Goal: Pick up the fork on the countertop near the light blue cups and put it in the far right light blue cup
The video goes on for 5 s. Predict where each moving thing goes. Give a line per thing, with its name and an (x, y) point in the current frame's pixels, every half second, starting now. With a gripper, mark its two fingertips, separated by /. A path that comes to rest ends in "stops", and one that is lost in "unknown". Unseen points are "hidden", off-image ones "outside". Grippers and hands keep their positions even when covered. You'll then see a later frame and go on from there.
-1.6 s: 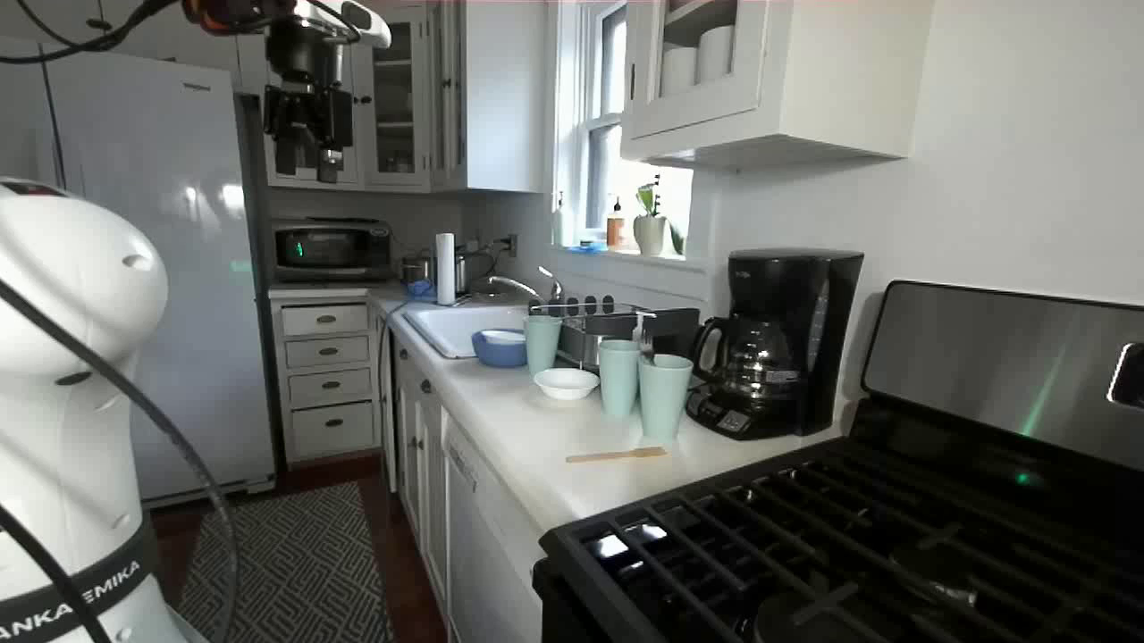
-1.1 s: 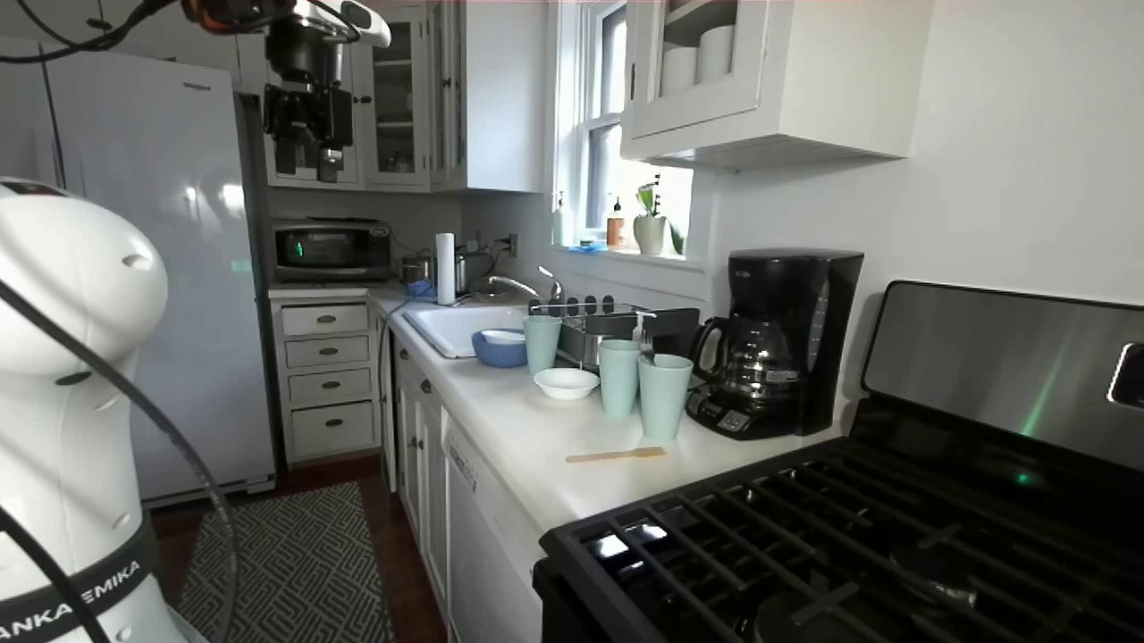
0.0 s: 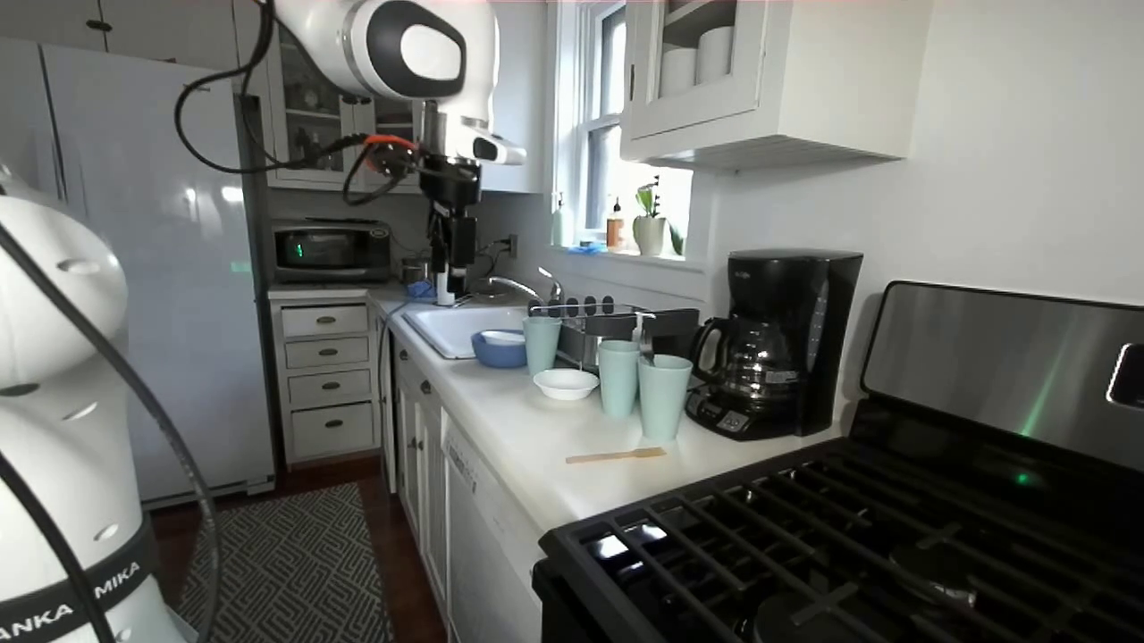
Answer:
gripper: (457, 291)/(441, 273) (493, 351)/(488, 331) (524, 390)/(519, 368) (562, 427)/(551, 402) (594, 449)/(578, 419) (603, 450)/(587, 421) (606, 459)/(592, 435) (607, 463)/(596, 442) (607, 463)/(601, 450) (606, 459)/(604, 454) (601, 454)/(601, 453)

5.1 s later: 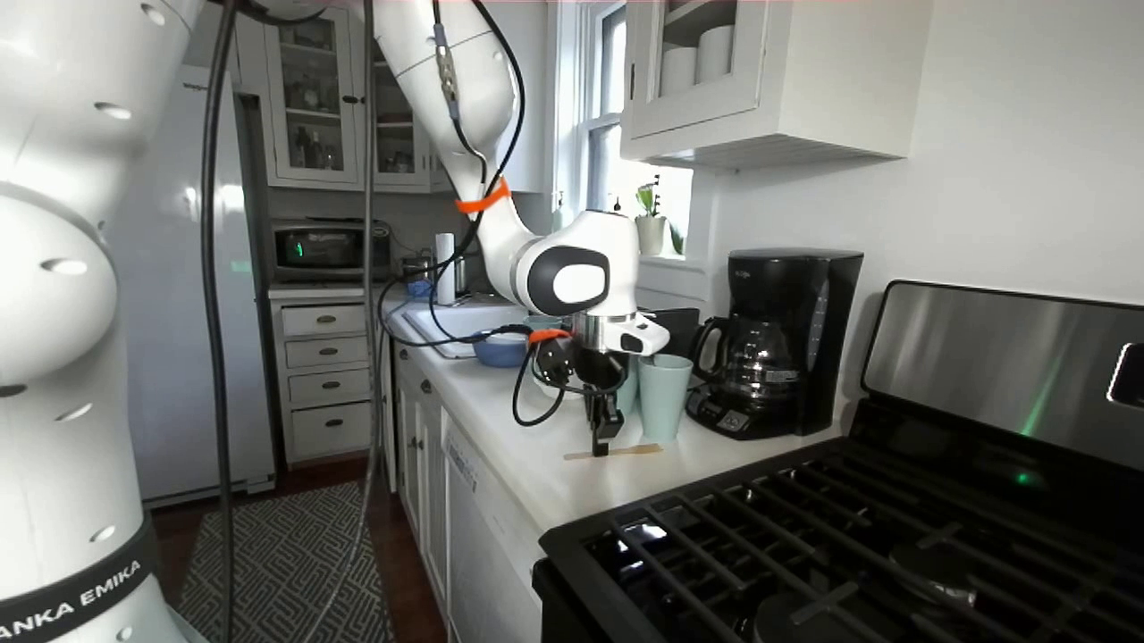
wooden fork: (611, 452) (605, 452) (591, 454) (564, 457) (545, 459) stops
gripper: (601, 453)/(601, 453) (594, 456)/(594, 456) (580, 455)/(579, 455) (544, 460)/(544, 460) (525, 461)/(525, 461) (525, 453)/(525, 453) (492, 434)/(496, 426) (454, 423)/(470, 388) (448, 428)/(468, 381) (444, 447)/(463, 395) (459, 475)/(475, 419)

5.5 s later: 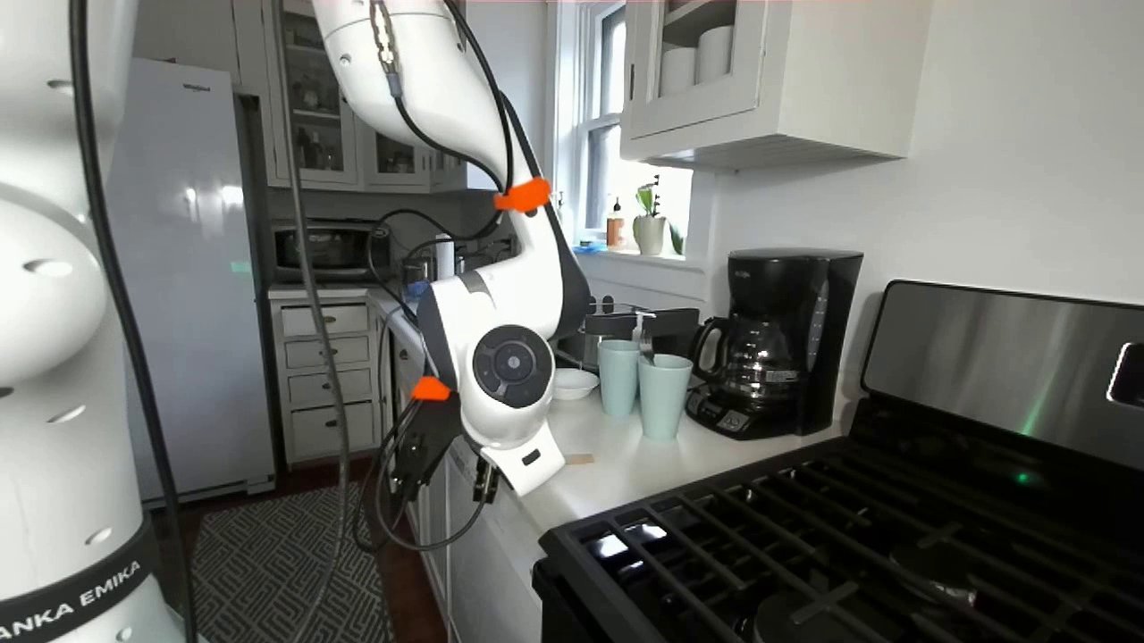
gripper: (483, 484)/(495, 427) (494, 480)/(503, 437) (495, 473)/(498, 459) (501, 464)/(502, 459) (528, 426)/(528, 424) (524, 363)/(524, 361) (522, 256)/(522, 254) (548, 251)/(549, 250) (589, 283)/(590, 282) (605, 297)/(606, 296) (606, 314)/(607, 313)

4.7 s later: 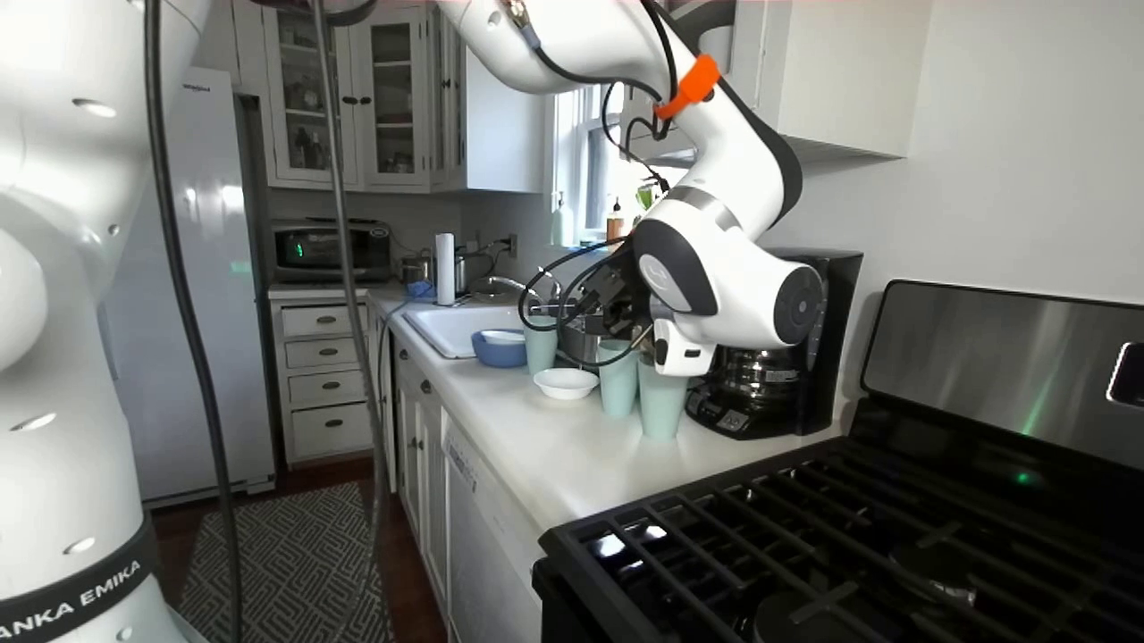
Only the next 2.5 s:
gripper: (605, 305)/(607, 304) (606, 321)/(610, 316) (600, 328)/(624, 304) (580, 323)/(611, 282) (548, 315)/(564, 266) (530, 248)/(524, 200)

